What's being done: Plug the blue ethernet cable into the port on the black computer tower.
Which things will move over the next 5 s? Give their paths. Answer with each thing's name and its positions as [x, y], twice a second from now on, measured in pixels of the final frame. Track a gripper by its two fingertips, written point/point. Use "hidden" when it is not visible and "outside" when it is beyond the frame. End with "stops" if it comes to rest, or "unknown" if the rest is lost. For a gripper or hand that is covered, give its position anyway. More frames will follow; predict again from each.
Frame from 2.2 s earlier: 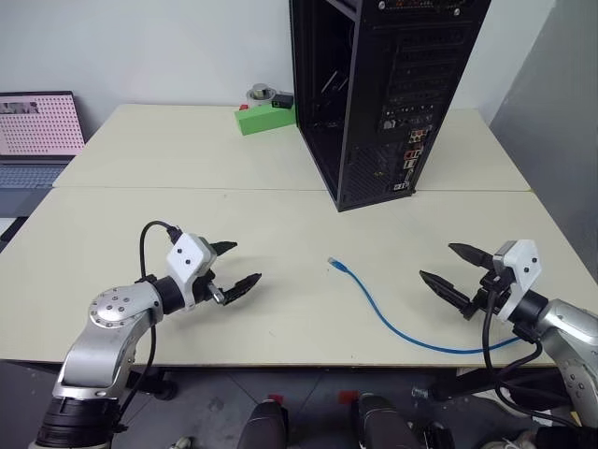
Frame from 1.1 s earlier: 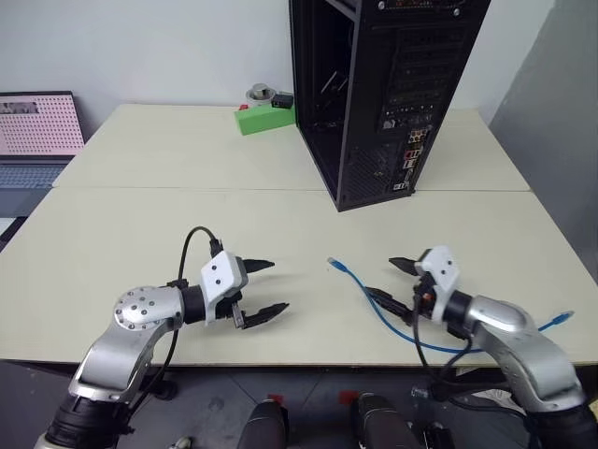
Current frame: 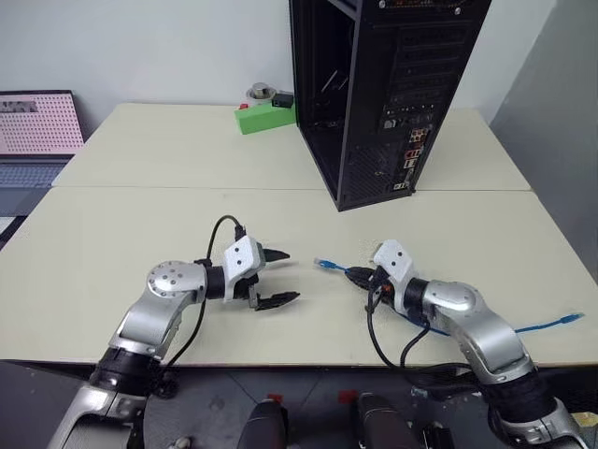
left gripper: [291, 256]/[300, 294] [303, 259]/[307, 290] [305, 272]/[306, 287] [306, 278]/[306, 285] [312, 274]/[311, 282] [317, 269]/[314, 279] [319, 266]/[316, 277] [321, 265]/[319, 276] [320, 260]/[318, 275] [320, 242]/[320, 283] [323, 251]/[321, 282]
right gripper: [345, 269]/[344, 273] [336, 282]/[335, 287] [334, 282]/[333, 287] [337, 282]/[335, 292] [354, 266]/[344, 293] [351, 258]/[335, 288] [335, 264]/[322, 284] [325, 270]/[320, 278] stops

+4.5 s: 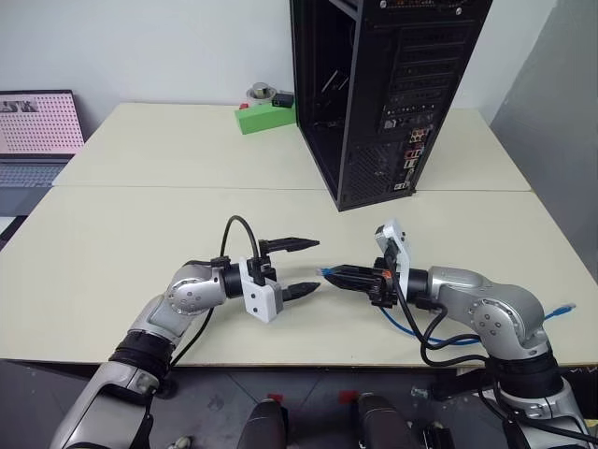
blue ethernet cable: [441, 316] [441, 316] [441, 316] [441, 317] [441, 318] [441, 317] [443, 317] [458, 302] [482, 271] [479, 268] [477, 267]
left gripper: [320, 242]/[320, 283] [323, 251]/[321, 282] [326, 260]/[322, 281] [328, 268]/[324, 281] [330, 270]/[326, 283] [330, 270]/[325, 283] [327, 261]/[326, 281] [325, 232]/[334, 260] [329, 200]/[350, 221] stops
right gripper: [327, 269]/[323, 276] [327, 270]/[323, 278] [326, 271]/[322, 279] [327, 271]/[322, 281] [331, 272]/[326, 283] [334, 275]/[328, 284] [337, 272]/[334, 278] [368, 234]/[365, 239] [418, 168]/[416, 172] [414, 162]/[412, 166] [412, 161]/[411, 165]

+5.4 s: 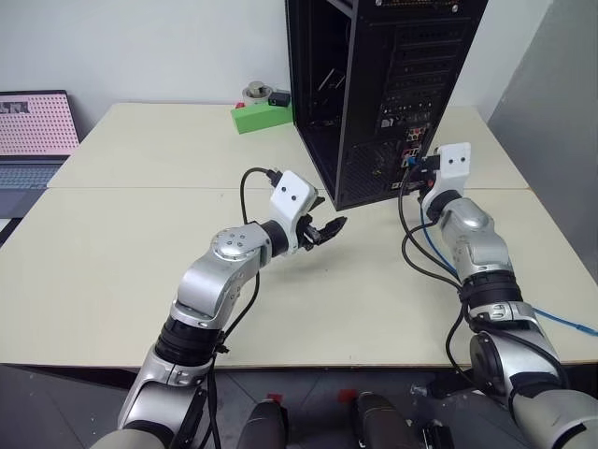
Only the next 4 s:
blue ethernet cable: [477, 267] [478, 267] [478, 266] [477, 264] [473, 263] [470, 261] [466, 259] stops
left gripper: [325, 198]/[347, 217] [324, 196]/[346, 215] [332, 195]/[356, 216] [338, 195]/[366, 217] stops
right gripper: [414, 160]/[412, 165] [416, 160]/[414, 165] [413, 159]/[412, 163] [411, 157]/[409, 162] [406, 156]/[404, 161] [401, 155]/[399, 159] [397, 153]/[396, 157] stops

